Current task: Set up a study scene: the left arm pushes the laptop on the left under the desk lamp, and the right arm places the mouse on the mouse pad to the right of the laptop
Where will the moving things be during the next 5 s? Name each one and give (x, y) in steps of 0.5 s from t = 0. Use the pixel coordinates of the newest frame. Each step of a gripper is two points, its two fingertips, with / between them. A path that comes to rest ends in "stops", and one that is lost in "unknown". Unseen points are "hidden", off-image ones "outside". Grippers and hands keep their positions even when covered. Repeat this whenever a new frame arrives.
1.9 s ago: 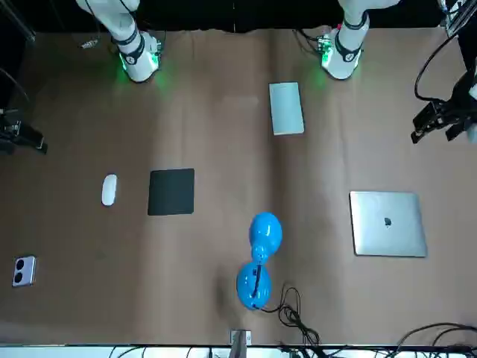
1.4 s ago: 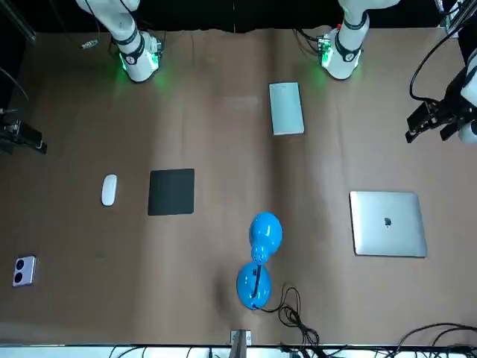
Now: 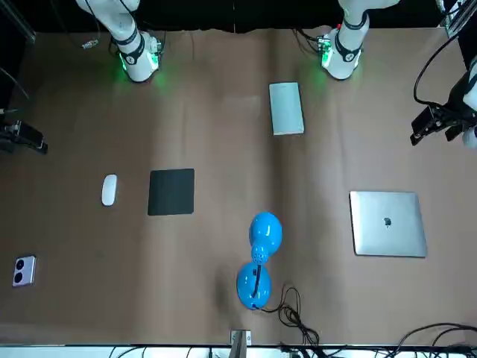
white computer mouse: (110, 190) (110, 190) (110, 190) (110, 190) (110, 190) (110, 190) (110, 190) (110, 190) (110, 190) (112, 189) (126, 192)
silver laptop: (388, 224) (388, 224) (388, 224) (388, 224) (388, 224) (388, 224) (388, 224) (388, 224) (388, 224) (384, 224) (369, 222)
left gripper: (45, 151)/(11, 151) (47, 151)/(13, 151) (68, 172)/(37, 172) (96, 196)/(63, 203) (107, 195)/(81, 203) (112, 189)/(88, 198) (116, 189)/(95, 196) (118, 191)/(99, 195) (118, 191)/(101, 194) (121, 190)/(104, 193) (134, 193)/(118, 196)
right gripper: (414, 143)/(449, 139) (428, 146)/(463, 137) (450, 173)/(474, 171) (459, 185)/(457, 217) (448, 203)/(455, 235) (437, 211)/(443, 241) (428, 214)/(434, 242) (424, 215)/(430, 243) (421, 213)/(428, 242) (417, 212)/(423, 241) (403, 211)/(408, 240)

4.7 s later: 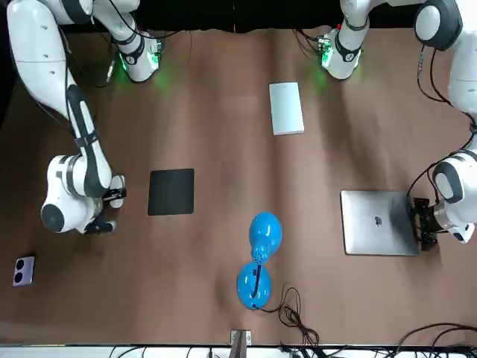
white computer mouse: (117, 192) (134, 193) (152, 194) (168, 195) stops
silver laptop: (379, 223) (361, 221) (344, 220) (327, 218) (311, 215) (293, 210) (274, 204) (259, 199) (248, 197) (241, 195) (241, 195)
left gripper: (125, 192)/(109, 195) (143, 194)/(126, 196) (160, 195)/(144, 197) (176, 197)/(160, 198) (178, 197)/(160, 198) (168, 201)/(148, 202) (145, 207)/(120, 209) (111, 208)/(78, 208) (72, 194)/(38, 192) (49, 174)/(15, 172) (49, 153)/(16, 150)
right gripper: (412, 212)/(418, 241) (395, 211)/(400, 239) (377, 209)/(382, 238) (360, 208)/(363, 236) (344, 203)/(348, 231) (327, 197)/(330, 225) (307, 190)/(309, 219) (293, 186)/(295, 214) (283, 184)/(284, 212) (280, 184)/(281, 213) (301, 192)/(302, 221)

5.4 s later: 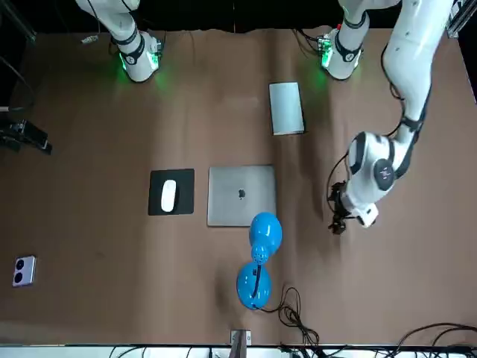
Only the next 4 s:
left gripper: (50, 151)/(16, 149) (50, 145)/(16, 143) (49, 138)/(15, 137) (49, 136)/(14, 135) stops
right gripper: (328, 198)/(330, 227) (347, 201)/(361, 212) (366, 203)/(392, 197) (397, 195)/(427, 187) (415, 175)/(448, 170) (425, 151)/(462, 147) (428, 139)/(466, 137) (424, 139)/(462, 138) (421, 139)/(457, 138)

